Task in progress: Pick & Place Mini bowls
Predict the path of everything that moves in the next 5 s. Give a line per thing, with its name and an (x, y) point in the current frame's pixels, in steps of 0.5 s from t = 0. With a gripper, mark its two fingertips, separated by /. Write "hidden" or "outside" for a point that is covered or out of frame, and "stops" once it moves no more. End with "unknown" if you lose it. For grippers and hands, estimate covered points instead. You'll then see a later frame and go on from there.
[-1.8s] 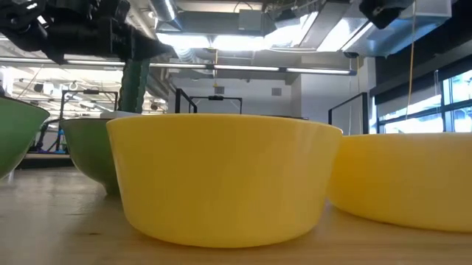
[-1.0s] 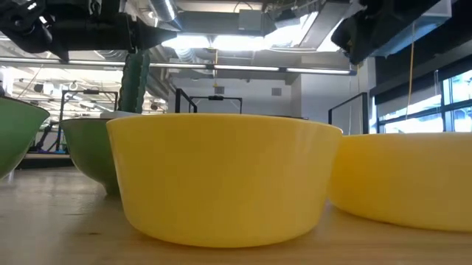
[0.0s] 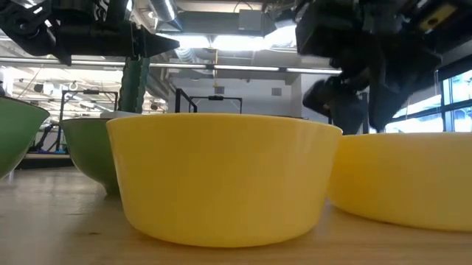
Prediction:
yellow bowl: (414, 180) (414, 180) (404, 143) (360, 1) (399, 26) (389, 35) (337, 7) (285, 33) (278, 95) (275, 118) (274, 124)
robot's left gripper: (179, 44)/(179, 44) (179, 46)/(179, 46) (179, 49)/(179, 49) (179, 51)/(179, 51) (179, 52)/(179, 52) (179, 52)/(179, 52) (179, 49)/(179, 49) (179, 49)/(179, 49) (179, 57)/(179, 57) stops
robot's right gripper: (357, 103)/(326, 125) (361, 153)/(340, 164) (335, 136)/(334, 137) outside (378, 41)/(378, 42) (370, 42)/(370, 43) (331, 6)/(331, 6) (290, 29)/(290, 29) (278, 95)/(278, 95) (272, 116)/(273, 116) (272, 121)/(272, 121)

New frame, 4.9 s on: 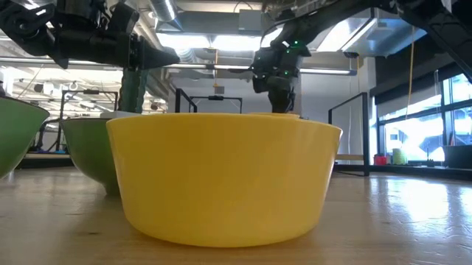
robot's left gripper: (179, 60)/(179, 60) (179, 60)/(179, 60) (179, 60)/(179, 60) (179, 63)/(178, 63) (176, 74)/(176, 74) (178, 67)/(178, 66) (159, 42)/(159, 42) (134, 30)/(134, 30) (145, 29)/(145, 29) (149, 35)/(149, 35) (149, 35)/(149, 35)
robot's right gripper: (272, 119)/(272, 119) (272, 123)/(272, 123) (271, 114)/(272, 116) outside outside (294, 4)/(293, 4) (308, 7)/(308, 8) outside outside (337, 9)/(336, 9) (377, 25)/(375, 27)

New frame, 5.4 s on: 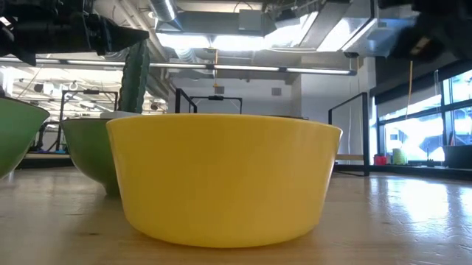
teal bowl: hidden hidden hidden hidden hidden hidden hidden hidden hidden (420, 45) (387, 32)
robot's right gripper: (466, 28)/(462, 32) outside outside outside outside outside outside outside outside (337, 55)/(336, 57) (331, 31)/(331, 32)

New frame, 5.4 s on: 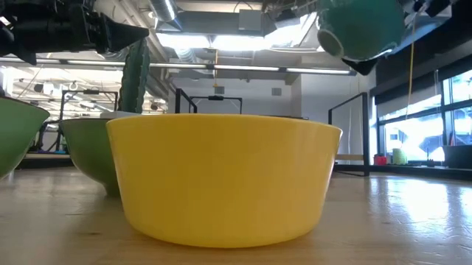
teal bowl: (361, 21) (358, 31) (356, 41) (315, 35) (307, 67) (305, 112) (309, 121) hidden hidden hidden hidden
robot's left gripper: (149, 33)/(149, 33) (149, 33)/(149, 33) (149, 33)/(149, 33) (149, 33)/(149, 33) (149, 34)/(149, 34) (149, 36)/(149, 36) (149, 36)/(149, 36) (149, 36)/(149, 36) (149, 36)/(149, 36) (150, 38)/(150, 38) (152, 54)/(152, 54)
robot's right gripper: (339, 31)/(339, 33) (357, 61)/(356, 63) (345, 50)/(344, 51) (317, 26)/(317, 26) (309, 55)/(309, 55) (305, 106)/(305, 107) (312, 113)/(313, 113) (310, 125)/(310, 125) (306, 126)/(308, 127) (250, 43)/(248, 49) outside

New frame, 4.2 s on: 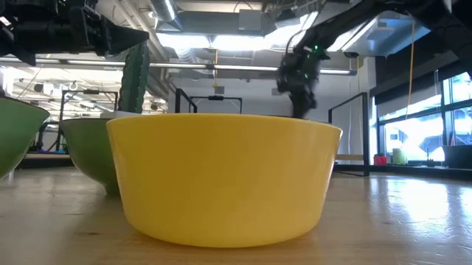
robot's left gripper: (149, 36)/(149, 36) (151, 42)/(151, 42) (152, 54)/(152, 54) (151, 58)/(151, 58) (152, 51)/(152, 51) (146, 33)/(146, 33) (143, 32)/(143, 32) (144, 46)/(144, 46) (145, 48)/(145, 48) (149, 58)/(149, 58) (161, 47)/(161, 47)
robot's right gripper: (293, 116)/(295, 117) (238, 15)/(236, 17) (234, 12)/(234, 12) outside outside outside outside (366, 0)/(365, 0) (359, 3)/(359, 3) outside (359, 0)/(359, 1)

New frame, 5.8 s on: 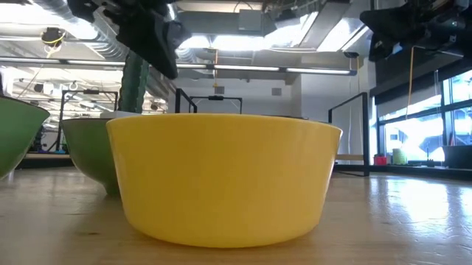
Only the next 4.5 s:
green bowl: (124, 154) (124, 154) (124, 154) (133, 141) (120, 145) (109, 131) (120, 46) (107, 48) (105, 68) (108, 69)
robot's left gripper: (172, 78)/(172, 78) (176, 95)/(170, 93) (177, 121)/(155, 116) (166, 172)/(139, 173) (162, 173)/(145, 173) (154, 147)/(153, 147) (153, 59)/(152, 59) (129, 74)/(128, 73) (125, 88)/(125, 87) (127, 85)/(127, 85)
robot's right gripper: (358, 7)/(357, 7) (358, 5)/(358, 5) (358, 4)/(358, 5) (362, 3)/(362, 3) (363, 7)/(363, 7) (362, 10)/(361, 11) (362, 13)/(361, 13) (362, 15)/(361, 16) stops

